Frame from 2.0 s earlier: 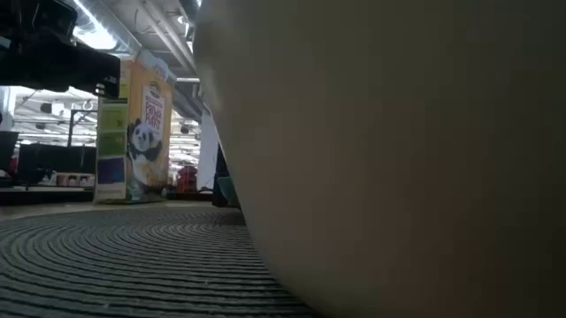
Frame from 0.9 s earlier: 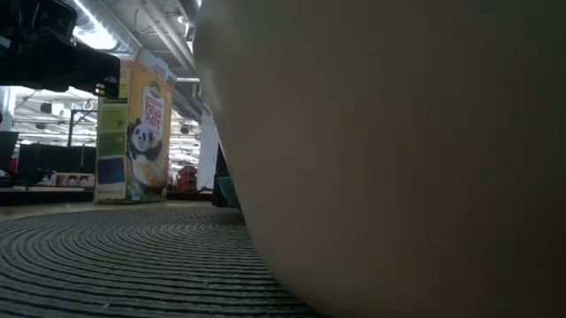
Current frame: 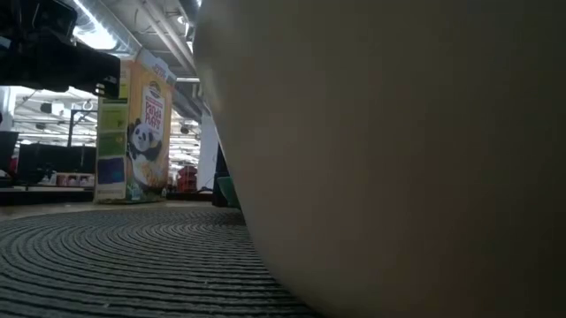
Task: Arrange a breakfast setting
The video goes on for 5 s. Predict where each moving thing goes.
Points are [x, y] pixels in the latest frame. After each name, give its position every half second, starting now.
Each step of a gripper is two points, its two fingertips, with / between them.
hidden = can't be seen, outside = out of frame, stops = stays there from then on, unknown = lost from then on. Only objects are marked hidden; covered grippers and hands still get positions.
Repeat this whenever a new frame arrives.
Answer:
robot's left gripper: [118, 62]/[116, 62] [118, 62]/[116, 62] [118, 62]/[116, 62] [121, 61]/[120, 61] outside outside outside outside outside outside outside
robot's right gripper: [445, 112]/[445, 112] [445, 112]/[445, 112] [445, 112]/[445, 112] [440, 90]/[440, 90] [441, 43]/[441, 43] [452, 7]/[452, 7] [452, 5]/[452, 5] [447, 16]/[447, 16] [446, 17]/[446, 17] [444, 22]/[444, 22] [442, 27]/[442, 27]

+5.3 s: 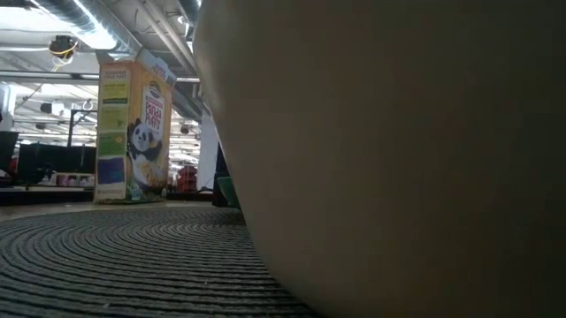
robot's left gripper: outside outside outside outside [120, 30]/[136, 18] [91, 68]/[104, 47] [93, 108]/[112, 88] [95, 125]/[116, 107] [99, 144]/[125, 133] [108, 141]/[133, 132] [112, 143]/[139, 137]
robot's right gripper: [442, 27]/[442, 27] [440, 31]/[440, 31] [439, 39]/[439, 39] [437, 43]/[437, 43] [437, 43]/[437, 43] [435, 48]/[435, 48] stops

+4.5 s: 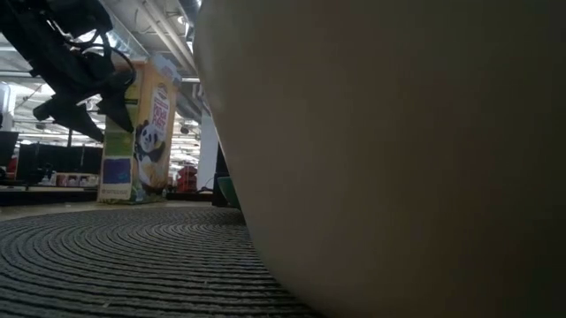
robot's left gripper: [108, 141]/[133, 132] [112, 143]/[139, 137] [117, 140]/[143, 134] [120, 133]/[147, 127] [128, 135]/[153, 129] [125, 111]/[149, 105] [140, 49]/[156, 39] [165, 24]/[171, 28] [157, 54]/[162, 57] [152, 88]/[151, 92] [151, 89]/[150, 90]
robot's right gripper: [435, 51]/[435, 51] [436, 47]/[436, 47] [436, 12]/[436, 12] [377, 35]/[377, 35] [357, 42]/[357, 42] [357, 42]/[357, 42] [358, 41]/[358, 41] [358, 37]/[358, 37] stops

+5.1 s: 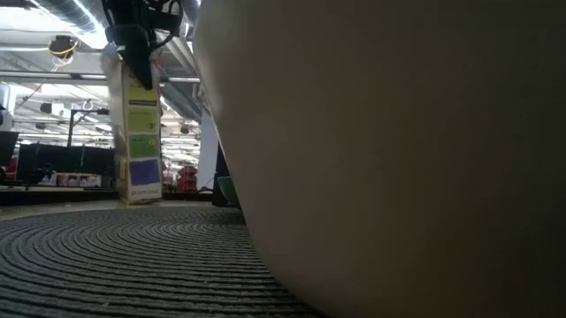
Panda Puffs cereal box: [137, 131] [149, 125] [144, 88] [132, 94] [162, 95] [179, 98] [178, 103] stops
robot's left gripper: [151, 89]/[151, 89] [135, 85]/[135, 85] [128, 36]/[128, 36] [99, 20]/[99, 20] [111, 21]/[111, 21] [128, 35]/[128, 35] [139, 40]/[136, 40] [159, 43]/[138, 45] [167, 10]/[142, 12] outside outside

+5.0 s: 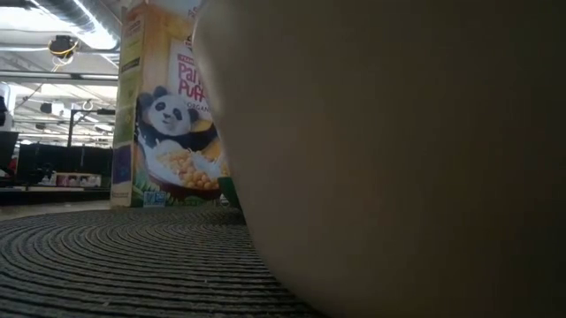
robot's left gripper: outside outside [107, 7]/outside [91, 46]/[87, 30] outside outside outside outside [76, 25]/outside [63, 144]/[63, 136] [55, 163]/[55, 158]
robot's right gripper: [356, 39]/[356, 39] [358, 35]/[358, 35] [361, 24]/[361, 24] [359, 37]/[359, 37] [359, 34]/[359, 34] [356, 37]/[356, 37] stops

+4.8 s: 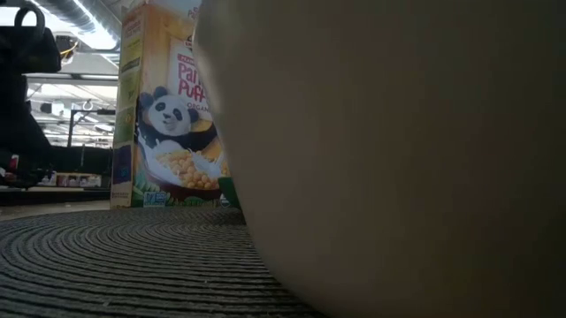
robot's left gripper: [54, 164]/[54, 159] [50, 167]/[50, 160] [90, 181]/[106, 172] [120, 174]/[145, 171] [116, 186]/[142, 189] [124, 173]/[150, 180] [132, 163]/[159, 170] [142, 159]/[164, 166] [152, 160]/[179, 163] [150, 170]/[177, 173] [153, 166]/[180, 169]

